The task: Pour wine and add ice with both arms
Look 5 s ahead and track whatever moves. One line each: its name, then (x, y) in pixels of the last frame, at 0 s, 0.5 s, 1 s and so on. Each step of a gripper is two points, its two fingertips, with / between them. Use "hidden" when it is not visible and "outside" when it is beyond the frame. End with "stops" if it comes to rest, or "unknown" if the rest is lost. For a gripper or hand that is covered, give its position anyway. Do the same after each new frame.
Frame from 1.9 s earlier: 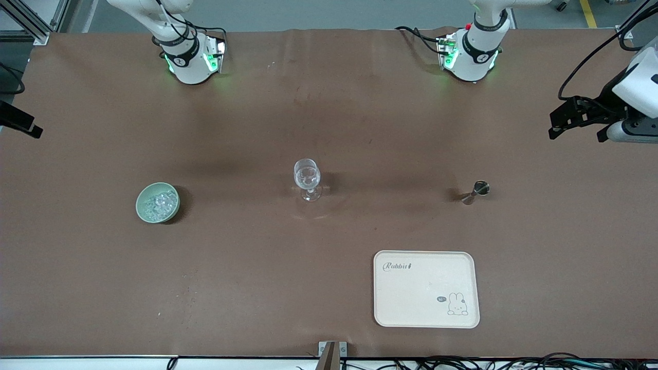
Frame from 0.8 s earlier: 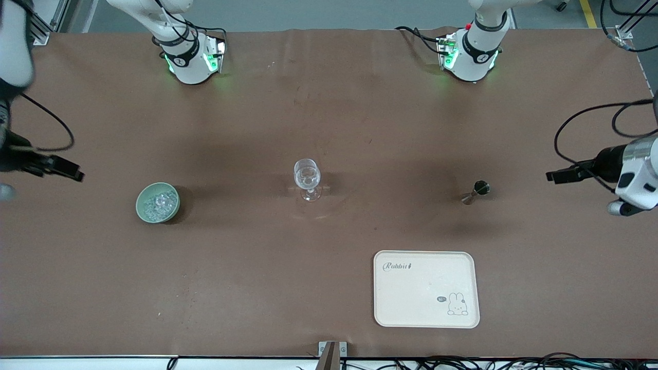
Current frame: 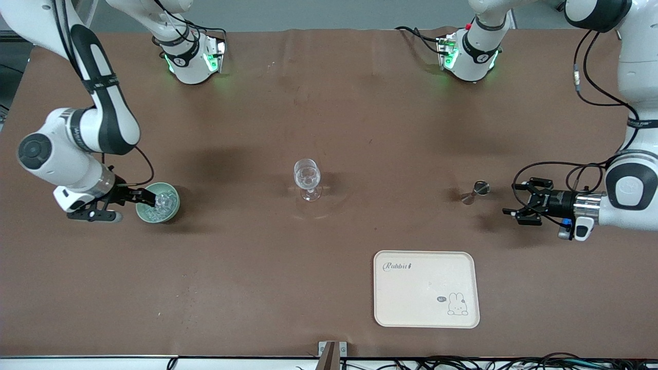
steel jigger: (476, 192) (476, 192) (476, 192) (473, 193) (471, 193) (468, 193) (442, 194) (409, 193) (383, 184) (356, 172) (341, 167)
clear ice cube: (161, 201) (161, 201) (161, 201) (161, 201) (161, 201) (161, 201) (161, 201) (161, 201) (147, 205) (105, 197) (77, 181)
robot's left gripper: (502, 210)/(510, 187) (481, 209)/(487, 188) (470, 202)/(475, 185) (468, 197)/(471, 186) (467, 194)/(468, 189) (462, 196)/(464, 191) (435, 198)/(437, 192) (403, 199)/(405, 193) (378, 192)/(380, 185) (356, 181)/(358, 174) (338, 175)/(340, 168)
robot's right gripper: (124, 202)/(152, 203) (138, 203)/(162, 203) (148, 202)/(164, 202) (151, 200)/(165, 199) (151, 201)/(164, 200) (151, 201)/(164, 201) (153, 201)/(163, 201) (155, 201)/(162, 201) (144, 203)/(151, 203) (101, 199)/(109, 200) (43, 164)/(53, 164)

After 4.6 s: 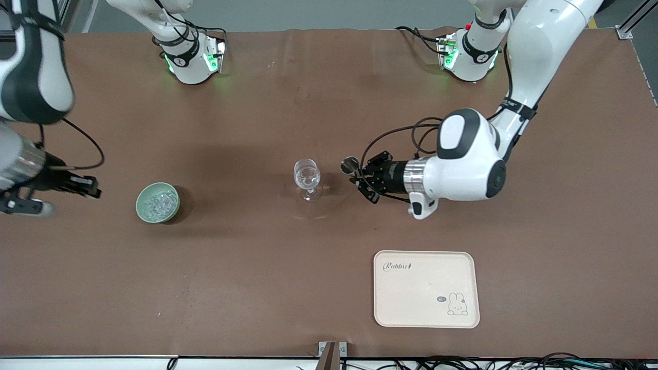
steel jigger: (351, 170) (339, 167) (328, 164) (319, 162) (319, 167) (331, 183) (385, 234) (425, 260) (436, 271) (439, 273) (441, 275)
clear ice cube: (97, 195) (73, 178) (48, 161) (34, 151) (34, 151) (41, 152) (131, 147) (240, 164) (302, 168) (309, 170) (311, 172)
robot's left gripper: (352, 180)/(354, 173) (336, 175)/(338, 168) (329, 173)/(331, 167) (325, 172)/(327, 165) (327, 177)/(329, 170) (329, 185)/(330, 177) (382, 237)/(381, 229) (423, 266)/(422, 258) (432, 278)/(430, 271) (433, 280)/(431, 273) (439, 287)/(431, 264)
robot's right gripper: (91, 194)/(99, 195) (35, 156)/(45, 157) (27, 146)/(38, 147) (27, 147)/(37, 148) (27, 148)/(38, 149) (32, 148)/(43, 149) (128, 143)/(138, 144) (231, 163)/(240, 164) (285, 165)/(293, 166) (302, 159)/(310, 159) (304, 159)/(311, 159)

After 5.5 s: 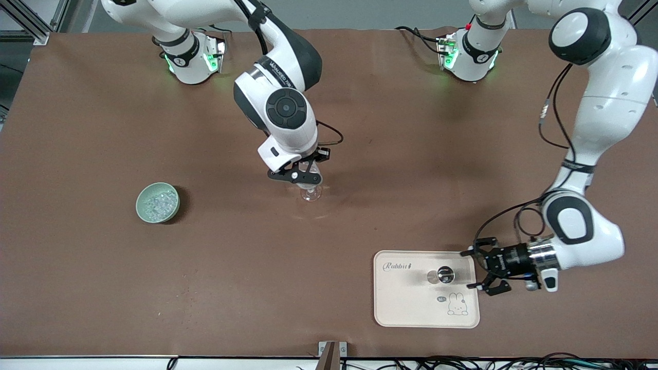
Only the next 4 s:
robot's left gripper: (469, 286)/(462, 256) (495, 253)/(503, 226) (523, 215)/(551, 201) (545, 167)/(590, 169) (539, 120)/(582, 123) (525, 111)/(568, 114) (531, 113)/(574, 114) stops
robot's right gripper: (303, 159)/(311, 160) (303, 159)/(311, 160) (298, 159)/(314, 161) (255, 161)/(290, 167) (105, 156)/(148, 164) outside/(31, 158) outside/(23, 151) outside/(28, 149) outside/(36, 146)

